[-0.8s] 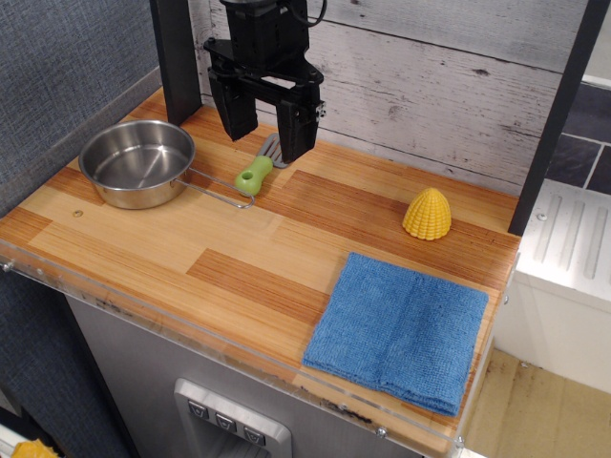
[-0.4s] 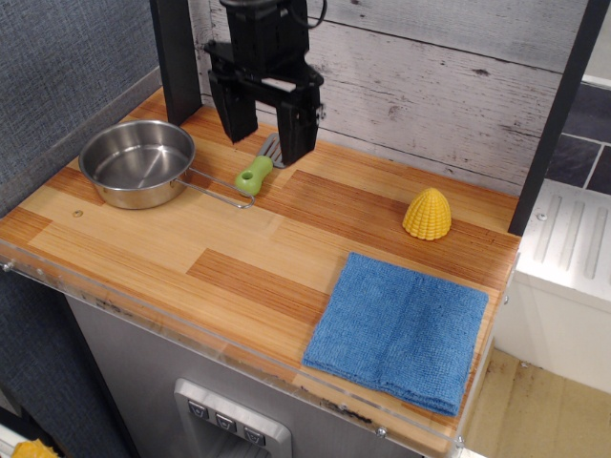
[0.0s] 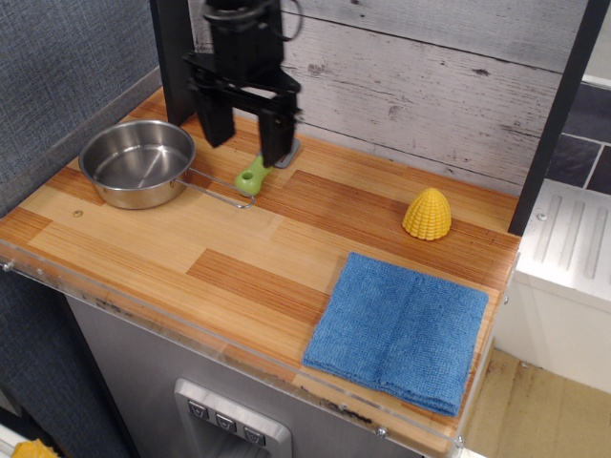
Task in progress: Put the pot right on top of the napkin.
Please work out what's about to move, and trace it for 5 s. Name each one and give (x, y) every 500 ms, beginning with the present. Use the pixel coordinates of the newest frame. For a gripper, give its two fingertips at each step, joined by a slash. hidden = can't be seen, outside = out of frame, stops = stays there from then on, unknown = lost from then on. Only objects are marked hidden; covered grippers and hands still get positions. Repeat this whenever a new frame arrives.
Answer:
steel pot with wire handle: (140, 165) (140, 165) (140, 162) (138, 155) (136, 148) (155, 133) (269, 187) (358, 231) (370, 261) (370, 284) (377, 302)
black robot gripper: (219, 142)/(273, 162) (183, 145)/(235, 163) (164, 148)/(208, 163) (170, 152)/(197, 162) (175, 156)/(185, 161) (195, 134)/(205, 138) (311, 199)/(322, 205) (403, 262)/(417, 271) (411, 297)/(425, 308) (408, 322)/(422, 335) (415, 344)/(430, 357)

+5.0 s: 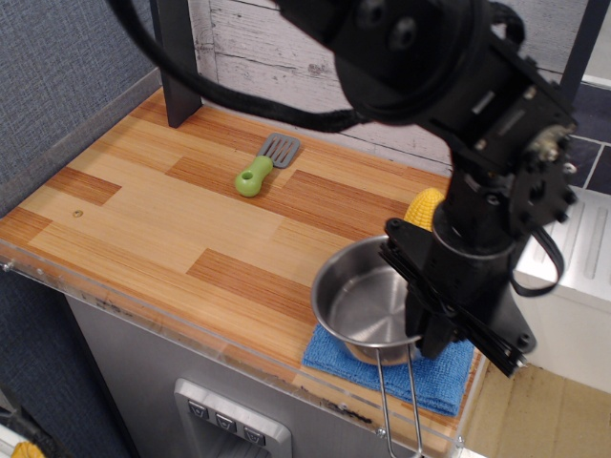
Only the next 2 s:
steel pot with wire handle: (377, 302) (383, 308) (397, 318) stops
black robot gripper: (415, 344)/(430, 357) (420, 348)/(435, 360) (402, 303)/(454, 356) (303, 197)/(359, 226) (243, 134)/(302, 149)

